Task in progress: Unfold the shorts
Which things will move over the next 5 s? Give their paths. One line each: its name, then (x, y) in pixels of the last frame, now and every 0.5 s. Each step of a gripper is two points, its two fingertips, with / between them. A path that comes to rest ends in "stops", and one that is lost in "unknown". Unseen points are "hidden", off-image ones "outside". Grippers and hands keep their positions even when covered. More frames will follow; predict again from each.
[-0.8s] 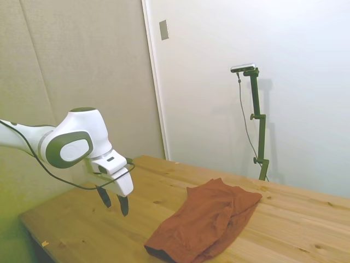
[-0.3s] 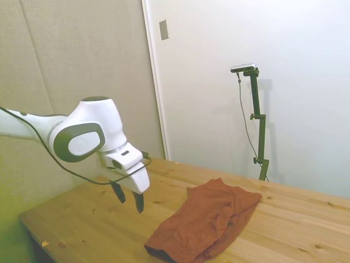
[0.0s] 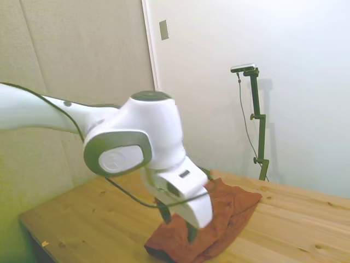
rust-red shorts: (203, 221) (203, 221) (203, 221) (203, 221) (203, 221) (203, 221) (200, 221) (192, 220) stops
gripper: (189, 237)/(167, 219) (209, 258)/(188, 231) (200, 256)/(181, 231) outside/(172, 239) (184, 260)/(171, 240) (181, 250)/(177, 244) (167, 216)/(167, 216) (137, 198)/(137, 198) (137, 202)/(129, 197) (160, 189)/(146, 180) (234, 203)/(217, 188)

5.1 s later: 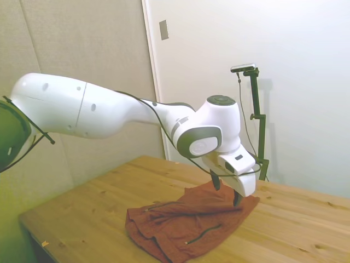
rust-red shorts: (190, 220) (190, 220) (190, 220) (190, 220) (190, 220) (190, 220) (189, 218) (188, 216) stops
gripper: (237, 205)/(221, 189) (248, 217)/(237, 199) (242, 212)/(231, 196) (239, 210)/(231, 198) (237, 209)/(234, 203) (232, 202)/(232, 201) (204, 170)/(204, 170) (188, 159)/(188, 159) (174, 157)/(174, 157) (177, 152)/(173, 149) (189, 172)/(179, 169)

